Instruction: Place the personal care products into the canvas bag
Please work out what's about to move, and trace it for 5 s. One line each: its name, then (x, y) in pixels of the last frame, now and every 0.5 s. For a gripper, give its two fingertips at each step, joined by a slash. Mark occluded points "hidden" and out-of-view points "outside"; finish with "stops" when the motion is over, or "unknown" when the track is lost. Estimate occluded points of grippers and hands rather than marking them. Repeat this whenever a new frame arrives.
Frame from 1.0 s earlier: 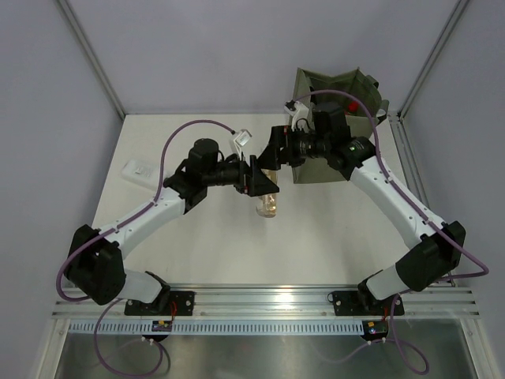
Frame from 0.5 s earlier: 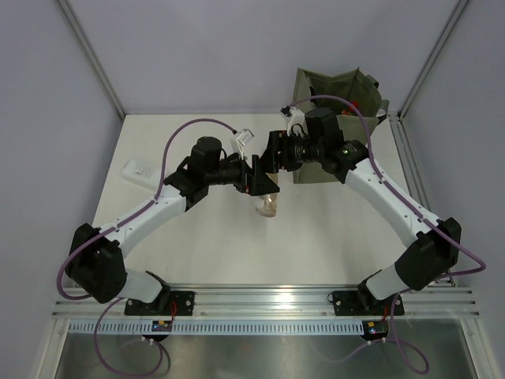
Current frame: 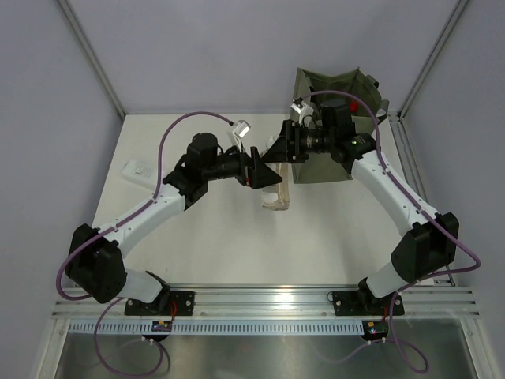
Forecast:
clear amber soap bottle: (275, 176) (281, 165) (296, 137) (326, 88) (344, 94) (328, 121) (324, 123) stops
white bottle with black cap: (145, 174) (145, 174) (145, 174) (145, 174) (145, 174) (145, 174) (147, 174) (148, 176) (187, 189) (240, 188) (253, 192)
robot's left gripper: (269, 172)/(282, 178) (269, 169)/(281, 177) (256, 162)/(269, 171) (228, 175)/(243, 185) (193, 185)/(216, 183) (156, 190)/(175, 169) (144, 186)/(160, 169) (146, 190)/(161, 175) (186, 192)/(200, 182) (241, 197)/(253, 201) (248, 199)/(260, 203)
robot's right gripper: (262, 160)/(272, 161) (270, 147)/(277, 151) (280, 116)/(284, 123) (324, 59)/(326, 68) (349, 72)/(354, 81) (345, 71)/(368, 63) (335, 145)/(353, 126) (328, 179)/(339, 161) (314, 187)/(321, 165) (265, 182)/(281, 176) (248, 170)/(267, 173)

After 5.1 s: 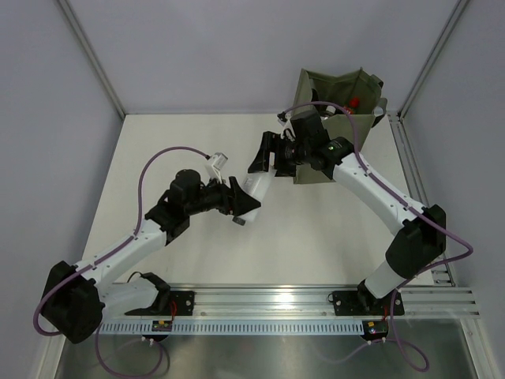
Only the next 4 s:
white bottle with black cap: (254, 193) (256, 190) (257, 187) (261, 185) (280, 143) (338, 78) hidden hidden hidden
robot's left gripper: (248, 199)/(260, 202) (250, 198)/(263, 201) (254, 190)/(270, 195) (254, 185)/(269, 193) (243, 185)/(259, 197) (219, 188)/(239, 199) (211, 196)/(233, 202) (210, 197)/(232, 202) (200, 199)/(224, 203)
robot's right gripper: (249, 171)/(267, 174) (249, 171)/(262, 175) (247, 177)/(256, 180) (259, 165)/(267, 168) (284, 122)/(290, 126) (346, 55)/(351, 64) (345, 79)/(361, 87) (385, 96)/(416, 95) (390, 173)/(426, 178)

